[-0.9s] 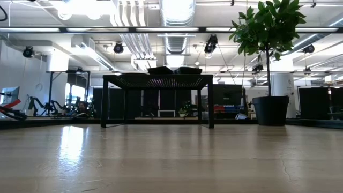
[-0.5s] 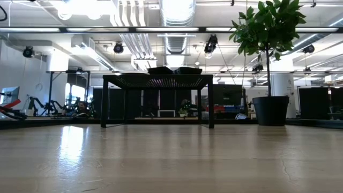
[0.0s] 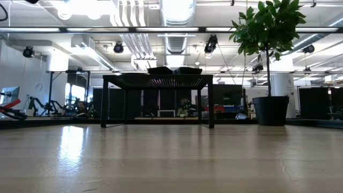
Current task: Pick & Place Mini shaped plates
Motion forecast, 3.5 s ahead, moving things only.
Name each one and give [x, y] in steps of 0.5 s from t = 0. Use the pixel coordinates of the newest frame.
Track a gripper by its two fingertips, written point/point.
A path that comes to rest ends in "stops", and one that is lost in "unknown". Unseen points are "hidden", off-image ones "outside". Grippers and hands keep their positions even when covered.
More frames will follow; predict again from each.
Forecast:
robot's left gripper: outside outside [69, 11]/[69, 11] [72, 29]/[72, 29] stops
robot's right gripper: outside outside outside [302, 12]/[302, 12] [301, 17]/[300, 17] stops

